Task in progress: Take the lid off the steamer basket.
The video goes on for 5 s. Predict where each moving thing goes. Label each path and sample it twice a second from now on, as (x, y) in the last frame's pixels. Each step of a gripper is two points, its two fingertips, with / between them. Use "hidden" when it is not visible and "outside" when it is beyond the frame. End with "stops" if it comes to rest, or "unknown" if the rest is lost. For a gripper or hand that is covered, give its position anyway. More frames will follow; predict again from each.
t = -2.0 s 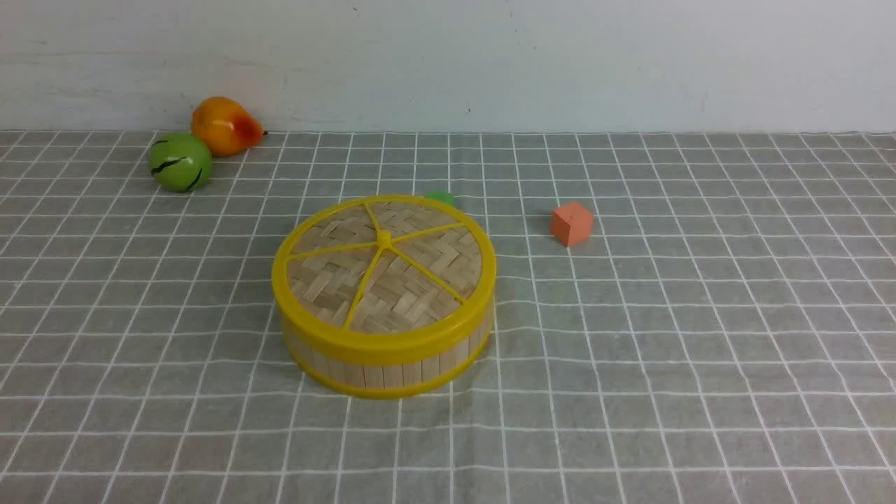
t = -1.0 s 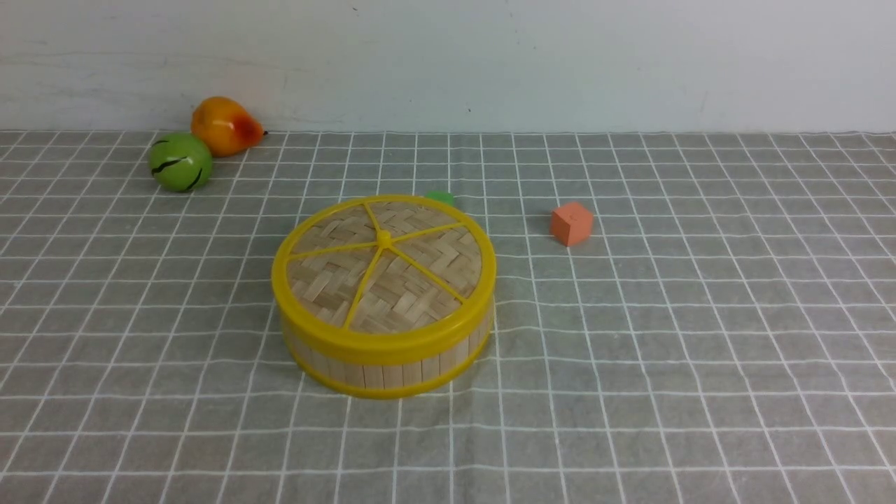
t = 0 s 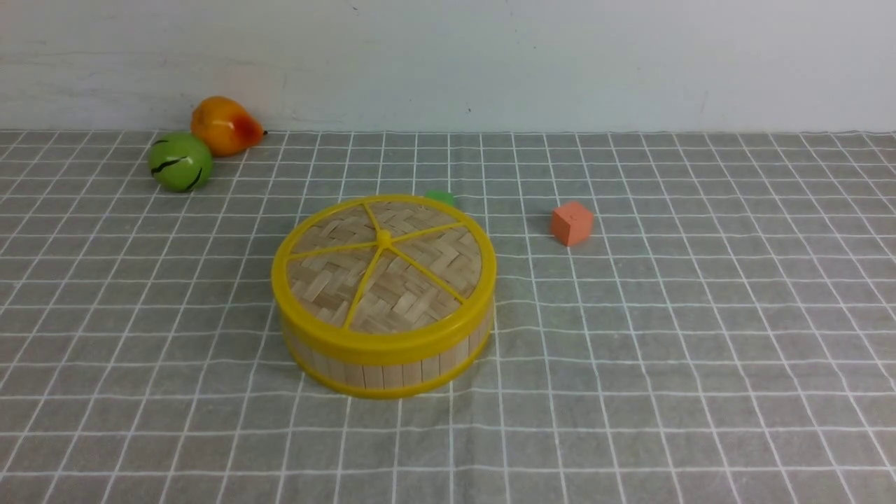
robot's left gripper: outside outside outside outside outside (84, 138)/(84, 138) (345, 148)/(345, 148) (387, 214)/(414, 221) (382, 223)/(409, 230) (368, 229)/(394, 234) (365, 230)/(385, 233)

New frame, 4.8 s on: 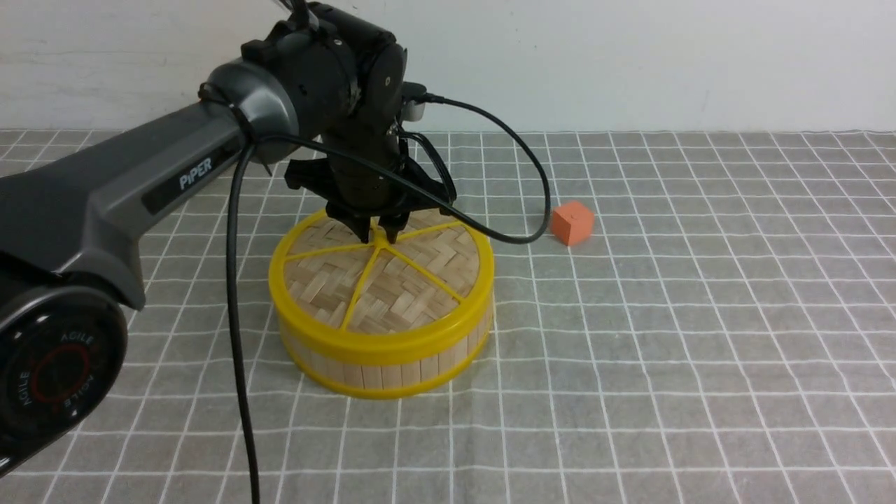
woven bamboo lid with yellow rim: (381, 274) (358, 274) (349, 274) (349, 274) (348, 236) (372, 174) (484, 242) (610, 346) (594, 346) stops
bamboo steamer basket: (384, 301) (361, 301) (353, 301) stops
robot's left gripper: (366, 230)/(392, 235) (354, 230)/(366, 232) (342, 233)/(359, 236) (333, 239)/(363, 245) (343, 236)/(356, 238) (337, 115)/(352, 116) (571, 204)/(586, 208) (603, 306)/(616, 311) (595, 310)/(607, 314) (589, 310)/(623, 317) outside

